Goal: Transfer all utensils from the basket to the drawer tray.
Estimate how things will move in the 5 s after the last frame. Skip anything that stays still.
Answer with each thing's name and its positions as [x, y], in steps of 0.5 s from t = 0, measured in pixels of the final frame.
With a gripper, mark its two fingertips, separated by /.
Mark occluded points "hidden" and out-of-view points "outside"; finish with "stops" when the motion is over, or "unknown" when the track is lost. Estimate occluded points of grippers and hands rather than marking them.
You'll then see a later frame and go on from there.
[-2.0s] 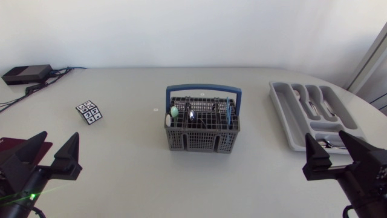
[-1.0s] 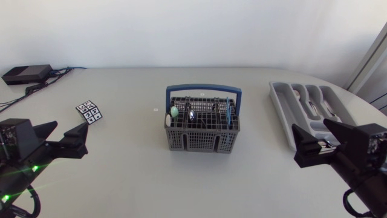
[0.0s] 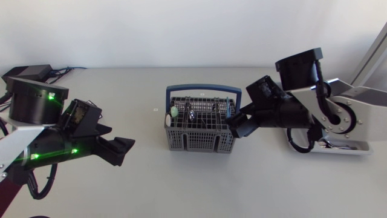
blue straw: [229, 119] [229, 119] [230, 119] [257, 114] [301, 108] [311, 112] [300, 116] [288, 125] [288, 126] [288, 126] hidden
robot's left gripper: [112, 129]/[136, 143] [114, 127]/[137, 142] [117, 128]/[140, 144] [122, 124]/[145, 142] [130, 118]/[152, 139] [141, 115]/[161, 140] [164, 112]/[179, 145] [183, 104]/[190, 136] [200, 104]/[198, 132] [208, 111]/[203, 126] [206, 119]/[205, 121]
robot's right gripper: [224, 123]/[240, 113] [225, 119]/[229, 116] [229, 112]/[229, 112] [251, 74]/[252, 73] [306, 91]/[307, 91] [314, 97]/[314, 97] [300, 104]/[301, 104] [285, 106]/[301, 106] [265, 123]/[284, 116] [254, 137]/[273, 125] [250, 140]/[269, 127]

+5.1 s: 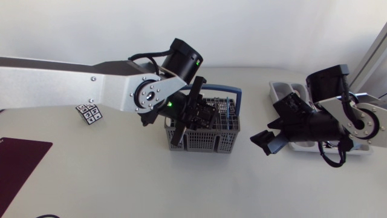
metal spoon: hidden hidden hidden hidden [229, 112] hidden [230, 122] [245, 126] [279, 134] [313, 133] [333, 136]
robot's left gripper: [207, 118]/[206, 119] [205, 111]/[205, 111] [198, 86]/[198, 86] [208, 80]/[208, 80] [220, 102]/[220, 102] [222, 104]/[222, 104] [221, 106]/[221, 106] [207, 62]/[233, 75] [182, 81]/[208, 94] [173, 94]/[197, 108] [172, 101]/[194, 114]
robot's right gripper: [250, 141]/[268, 128] [249, 142]/[268, 126] [247, 139]/[269, 120] [233, 139]/[255, 114] [221, 129]/[240, 109] [226, 119]/[230, 115] [227, 117]/[228, 117] [230, 129]/[230, 129] [276, 130]/[276, 130] [305, 134]/[305, 133] [328, 134]/[328, 134]

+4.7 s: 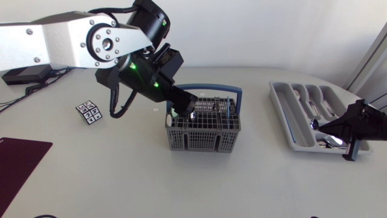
metal spoon: [326, 131] [338, 139] [337, 141] [336, 143] [336, 144] hidden hidden hidden hidden hidden hidden
metal spoon: [193, 121] [193, 121] [193, 121] [193, 121] [193, 121] [193, 118] [194, 107] [197, 104] [206, 125] [215, 146] [219, 159]
robot's left gripper: [172, 98]/[195, 111] [171, 101]/[194, 114] [175, 104]/[196, 116] [183, 107]/[200, 115] [193, 110]/[201, 113] [198, 116]/[199, 117] [198, 101]/[198, 101] [188, 82]/[188, 82] [199, 116]/[199, 116] [219, 153]/[219, 153] [220, 162]/[220, 162]
robot's right gripper: [317, 131]/[317, 131] [331, 139]/[332, 139] [332, 147]/[332, 135] [319, 151]/[321, 128] [290, 158]/[295, 131] [273, 163]/[278, 136] [267, 166]/[272, 137] [256, 164]/[264, 135] [238, 164]/[246, 131] [217, 181]/[222, 145] [214, 175]/[216, 157]

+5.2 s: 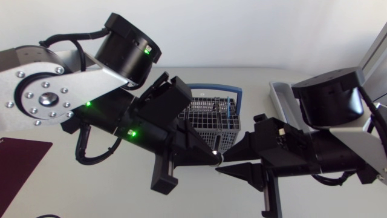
metal spoon: [218, 162] [218, 163] [221, 165] [250, 161] [300, 145] [339, 134] [338, 141] [339, 144] [339, 145] hidden hidden
robot's left gripper: [219, 163]/[219, 163] [218, 164]/[219, 165] [216, 152]/[222, 172] [186, 92]/[200, 108] [159, 92]/[175, 105] [155, 98]/[171, 111] [153, 102]/[169, 115] [153, 104]/[169, 117] [159, 113]/[174, 123] [167, 104]/[182, 109] [175, 105]/[184, 108]
robot's right gripper: [215, 172]/[216, 162] [215, 172]/[215, 171] [215, 175]/[215, 175] [250, 163]/[250, 163] [309, 142]/[309, 142] [339, 134]/[339, 134] [343, 143]/[345, 139] [339, 154]/[349, 135] [312, 152]/[324, 132] [298, 155]/[310, 134] [295, 156]/[306, 135]

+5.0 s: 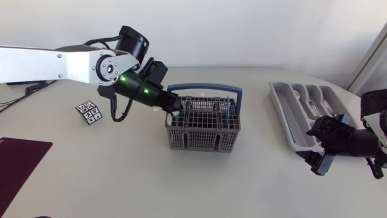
green plastic spoon: [175, 117] hidden hidden [174, 104] [180, 105] [198, 122] [215, 139] [218, 147] [216, 156] [227, 158] [289, 134]
robot's left gripper: [175, 105]/[184, 108] [178, 111]/[182, 113] [179, 110]/[179, 110] [176, 95]/[176, 95] [171, 93]/[171, 93] [185, 97]/[185, 97] [214, 133]/[214, 133] [217, 141]/[217, 141] [216, 148]/[216, 149] [200, 120]/[208, 139] [164, 91]/[180, 104]
robot's right gripper: [295, 156]/[306, 135] [291, 159]/[302, 139] [288, 161]/[299, 140] [284, 159]/[295, 137] [280, 159]/[291, 136] [264, 161]/[274, 134] [226, 166]/[232, 135] [212, 162]/[215, 146] [209, 162]/[209, 161] [217, 166]/[217, 166] [284, 137]/[284, 137]

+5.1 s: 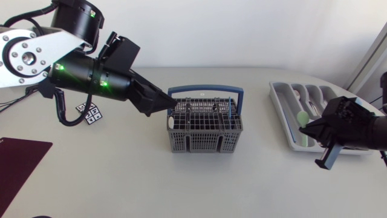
blue straw: [230, 113] [230, 113] [230, 113] [230, 113] [230, 113] [230, 113] [230, 113] [230, 113] [230, 113] [231, 111] [239, 98]
green plastic spoon: [304, 128] [335, 126] [343, 134] [342, 139] [341, 142] stops
robot's left gripper: [162, 91]/[178, 104] [159, 93]/[176, 107] [158, 97]/[175, 111] [158, 100]/[175, 113] [156, 102]/[173, 117] [153, 112]/[169, 128] [152, 116]/[168, 132] stops
robot's right gripper: [299, 131]/[299, 131] [333, 127]/[334, 127] [342, 136]/[343, 135] [339, 146]/[351, 133] [328, 148]/[343, 129] [273, 138]/[287, 119] [240, 122]/[248, 113] [226, 119]/[233, 113] [225, 118]/[228, 115] [226, 111]/[227, 111] [235, 92]/[236, 92]

